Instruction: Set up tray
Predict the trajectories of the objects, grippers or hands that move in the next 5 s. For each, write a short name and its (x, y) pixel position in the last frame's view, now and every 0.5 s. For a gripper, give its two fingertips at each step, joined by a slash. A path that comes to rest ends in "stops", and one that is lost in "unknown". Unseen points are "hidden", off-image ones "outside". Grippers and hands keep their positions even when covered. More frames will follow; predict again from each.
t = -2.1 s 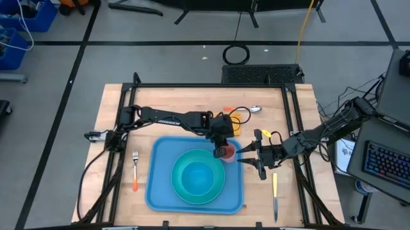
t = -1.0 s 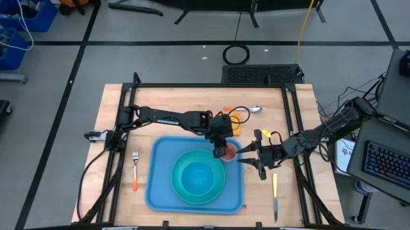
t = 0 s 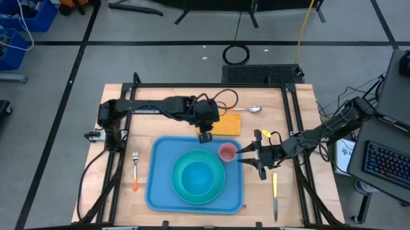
robot's left gripper: (212, 122)/(213, 126) (204, 115)/(204, 117) (192, 106)/(193, 108) (192, 110)/(193, 112) (193, 113)/(196, 118) (195, 115)/(198, 119) (196, 116)/(199, 120) (197, 119)/(199, 123) stops
robot's right gripper: (237, 160)/(236, 153) (237, 160)/(236, 153) (237, 157)/(236, 150) (234, 150)/(234, 143) stops

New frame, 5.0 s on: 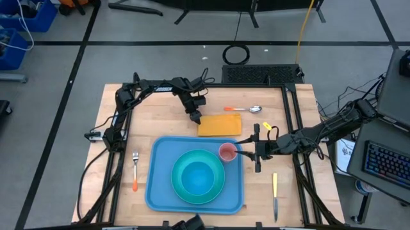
folded yellow napkin: (219, 125) (220, 125) (220, 125) (217, 123) (212, 121) (207, 122) (200, 122) (193, 123) (189, 123) (184, 126) (178, 130)
robot's left gripper: (197, 120)/(199, 124) (197, 121)/(198, 122) (198, 121)/(198, 121) (196, 116)/(196, 116) (192, 115)/(192, 115) (185, 116)/(185, 116) (177, 123)/(177, 123) (173, 120)/(173, 120) (168, 129)/(168, 129) (165, 130)/(165, 130) (164, 140)/(164, 140)

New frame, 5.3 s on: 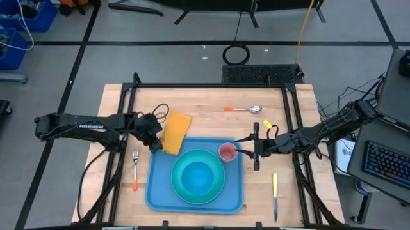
folded yellow napkin: (175, 132) (171, 140) (166, 151) (160, 166) (161, 170) (163, 174) stops
robot's left gripper: (163, 148)/(163, 148) (163, 158)/(163, 158) (162, 171)/(162, 171) (158, 189)/(158, 189) (154, 196)/(154, 196) (156, 193)/(157, 196) (155, 194)/(157, 200) (149, 201)/(151, 206) (153, 195)/(154, 199) (160, 180)/(161, 184) (161, 184)/(161, 184)
robot's right gripper: (234, 149)/(234, 142) (235, 150)/(235, 143) (236, 156)/(236, 149) (238, 160)/(237, 153) stops

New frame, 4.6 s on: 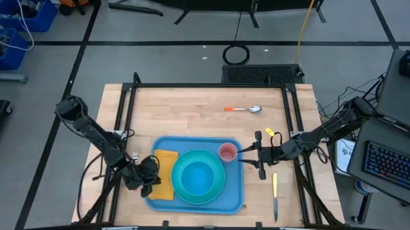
robot's left gripper: (161, 181)/(161, 183) (162, 185)/(162, 185) (165, 184)/(165, 184) (167, 185)/(167, 185) (168, 184)/(168, 185) (168, 186)/(168, 189) (163, 180)/(164, 182) (159, 168)/(159, 169) (159, 162)/(159, 162) (141, 157)/(141, 157) (134, 160)/(141, 161)

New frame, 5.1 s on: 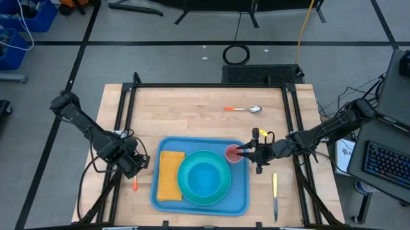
orange-handled fork: (135, 171) (135, 171) (135, 171) (135, 171) (135, 171) (134, 171) (133, 171) (135, 169) (140, 169) (148, 171) (156, 173)
robot's left gripper: (133, 161)/(140, 162) (133, 166)/(141, 168) (130, 167)/(138, 168) (131, 167)/(139, 168) (132, 167)/(138, 168) (134, 167)/(136, 167) (135, 166)/(135, 166) (135, 166)/(136, 167) (141, 166)/(142, 166) (147, 170)/(148, 170) (158, 169)/(159, 169)

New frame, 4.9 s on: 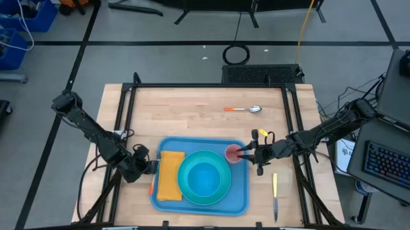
orange-handled fork: (154, 173) (160, 171) (161, 172) stops
robot's left gripper: (157, 170)/(157, 170) (162, 167)/(162, 167) (163, 170)/(164, 170) (163, 169)/(164, 169) (165, 170)/(165, 170) (172, 167)/(172, 167) (175, 150)/(175, 151) (177, 143)/(177, 145) (178, 145)/(178, 146) (178, 142)/(178, 143) (177, 133)/(178, 135)
robot's right gripper: (237, 156)/(236, 151) (237, 156)/(236, 151) (237, 156)/(236, 152) (237, 156)/(236, 152) (237, 156)/(236, 152) (236, 156)/(235, 151) (235, 153)/(235, 148) (233, 130)/(235, 126) (239, 110)/(240, 106) (246, 107)/(247, 103) (246, 105)/(246, 102)

